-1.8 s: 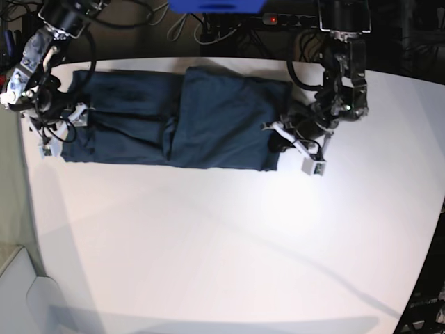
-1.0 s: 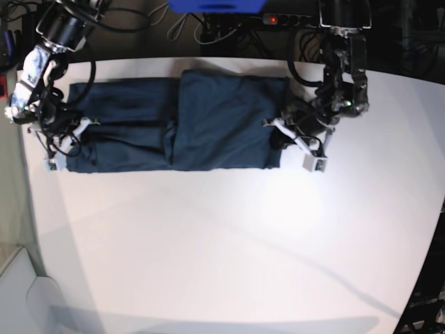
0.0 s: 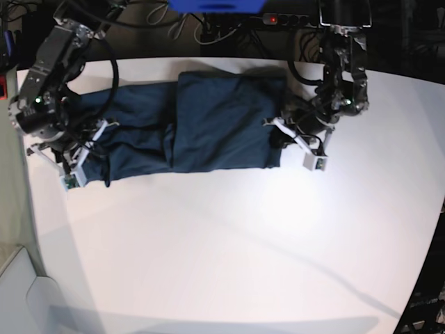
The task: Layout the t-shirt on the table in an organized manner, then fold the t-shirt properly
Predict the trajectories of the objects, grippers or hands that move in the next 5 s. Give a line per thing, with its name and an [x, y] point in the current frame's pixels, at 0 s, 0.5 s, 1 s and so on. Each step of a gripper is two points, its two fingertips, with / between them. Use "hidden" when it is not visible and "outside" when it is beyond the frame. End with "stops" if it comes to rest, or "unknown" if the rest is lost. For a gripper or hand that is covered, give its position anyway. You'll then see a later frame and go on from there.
dark blue t-shirt: [184, 126] [207, 125] [231, 126] [239, 125] [247, 124] [250, 124] [250, 124] [251, 124] [253, 124] stops
robot's left gripper: [275, 140]/[275, 140] [275, 140]/[275, 140] [275, 140]/[275, 140] [289, 139]/[289, 139] [297, 142]/[296, 142] [320, 140]/[320, 141] [310, 123]/[310, 123] [309, 130]/[309, 130] [309, 130]/[309, 130] [309, 130]/[309, 130] [313, 129]/[313, 129]
robot's right gripper: [96, 156]/[93, 157] [184, 149]/[181, 151] [263, 135]/[261, 139] [272, 133]/[270, 136] [272, 137]/[270, 140] [272, 136]/[270, 139] [273, 137]/[271, 140] [279, 139]/[277, 142] [295, 128]/[292, 136] [304, 141]/[294, 162] [250, 147]/[235, 163]

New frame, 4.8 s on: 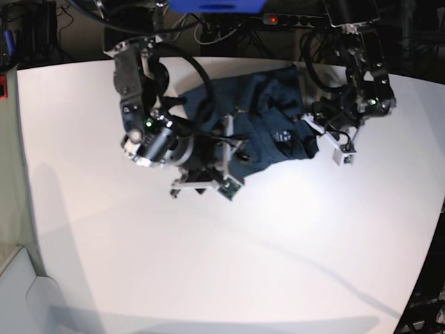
dark blue t-shirt: [254, 122] [256, 122] [263, 122] [261, 122] [261, 122] [252, 125] [242, 128] [231, 134] [211, 146] [192, 152] [179, 156]
robot's left gripper: [311, 129]/[311, 129] [314, 129]/[313, 129] [324, 126]/[324, 126] [366, 111]/[348, 113] [348, 115]/[331, 124] [312, 115]/[297, 126] [287, 131]/[271, 140] [260, 146]/[257, 146] [223, 189]/[220, 186] [168, 174]/[168, 170] [170, 199]/[170, 167]
robot's right gripper: [245, 160]/[230, 176] [269, 116]/[259, 128] [274, 122]/[264, 134] [265, 138]/[254, 154] [210, 153]/[190, 172] [199, 144]/[180, 164] [193, 143]/[174, 163] [132, 160]/[110, 173] [82, 147]/[60, 155] [58, 118]/[36, 123] [52, 102]/[29, 104]

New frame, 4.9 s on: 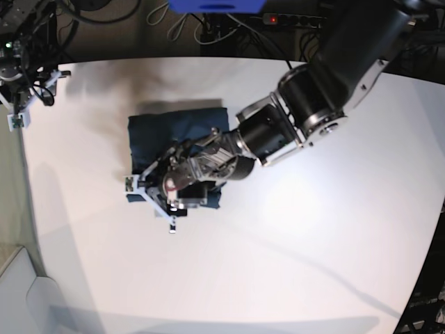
dark blue t-shirt: [178, 157] [184, 154] [185, 154] [186, 154] [186, 154] [186, 154] [188, 154] [189, 154] [188, 153] [200, 167] [200, 167]
robot's left gripper: [169, 187]/[170, 167] [186, 248]/[175, 203] [342, 230]/[306, 200] [399, 134]/[359, 116] [411, 103]/[370, 91] [418, 104]/[378, 93] [418, 103]/[378, 91] [416, 112]/[375, 101] [412, 113]/[372, 101] [411, 108]/[371, 96] [392, 127]/[351, 112]
robot's right gripper: [51, 102]/[29, 105] [55, 96]/[32, 99] [107, 118]/[91, 125] [176, 171]/[171, 176] [208, 181]/[203, 186] [214, 170]/[210, 174] [238, 225]/[234, 230] [208, 172]/[205, 177] [198, 165]/[194, 169] [192, 228]/[188, 231] [164, 198]/[158, 202]

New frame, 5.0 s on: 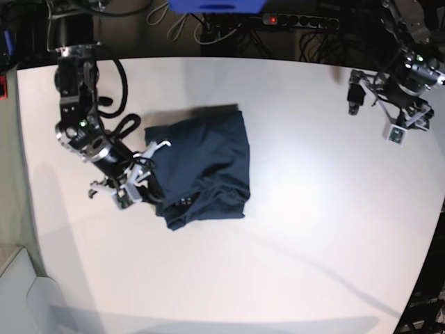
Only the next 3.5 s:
dark blue t-shirt: [200, 167] [195, 161] [192, 159] stops
robot's left gripper: [392, 127]/[351, 112] [388, 122]/[347, 107] [372, 120]/[354, 114] [374, 64]/[374, 64] [326, 7]/[326, 7] [292, 5]/[292, 5] [302, 29]/[302, 29] [304, 36]/[304, 36]
robot's right gripper: [164, 198]/[158, 202] [164, 156]/[159, 159] [114, 165]/[108, 168] [46, 82]/[40, 83] [46, 27]/[43, 27] [121, 11]/[120, 10] [143, 9]/[142, 9] [139, 15]/[138, 15]

